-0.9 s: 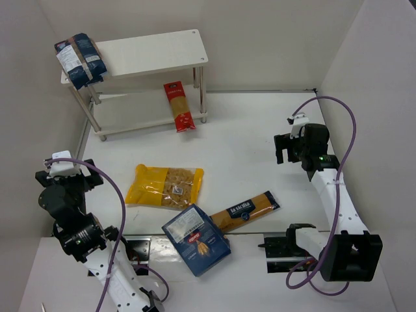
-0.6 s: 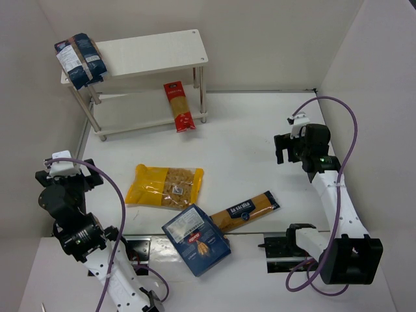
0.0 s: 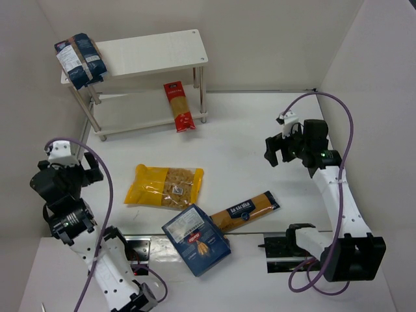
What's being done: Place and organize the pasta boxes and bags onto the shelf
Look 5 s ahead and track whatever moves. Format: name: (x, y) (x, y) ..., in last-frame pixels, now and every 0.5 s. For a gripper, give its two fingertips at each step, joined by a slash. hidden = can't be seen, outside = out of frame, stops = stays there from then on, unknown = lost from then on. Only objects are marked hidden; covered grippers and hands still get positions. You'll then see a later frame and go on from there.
yellow pasta bag: (165, 187) (165, 187) (165, 187) (171, 182) (182, 177) (196, 174) (200, 174) (210, 149) stops
robot's left gripper: (68, 165)/(96, 160) (116, 158)/(132, 173) (145, 186)/(147, 208) (149, 172)/(154, 193) (162, 177)/(162, 178) (180, 164)/(180, 166) (188, 167)/(189, 170) (198, 136)/(199, 139) (197, 147)/(198, 150) (198, 142)/(199, 145) (198, 138)/(199, 141)
robot's right gripper: (265, 155)/(284, 145) (258, 159)/(274, 147) (259, 148)/(276, 137) (263, 151)/(279, 141) (262, 152)/(278, 141) (261, 154)/(276, 142) (254, 160)/(262, 148) (247, 160)/(250, 152) (244, 150)/(246, 144) (236, 152)/(236, 149) (232, 153)/(231, 151)

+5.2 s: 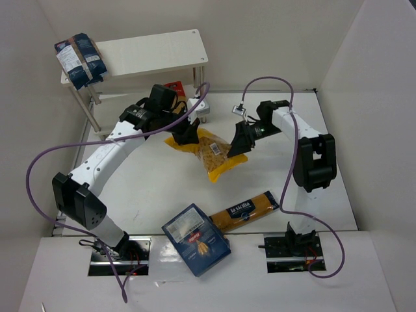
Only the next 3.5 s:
yellow pasta bag: (209, 150) (210, 148) (218, 152) (222, 157) (209, 149) (189, 135) (186, 130) (181, 115)
robot's left gripper: (198, 139)/(199, 141) (200, 138)/(201, 141) (192, 125)/(202, 142) (130, 107)/(151, 120) (85, 140)/(113, 141) (58, 165)/(87, 157) (52, 169)/(81, 159) (52, 170)/(81, 159)
robot's right gripper: (227, 156)/(226, 154) (223, 157)/(223, 157) (223, 160)/(223, 160) (228, 158)/(229, 156) (211, 166)/(212, 162) (196, 151)/(198, 145) (191, 144)/(193, 139) (182, 132)/(185, 127)

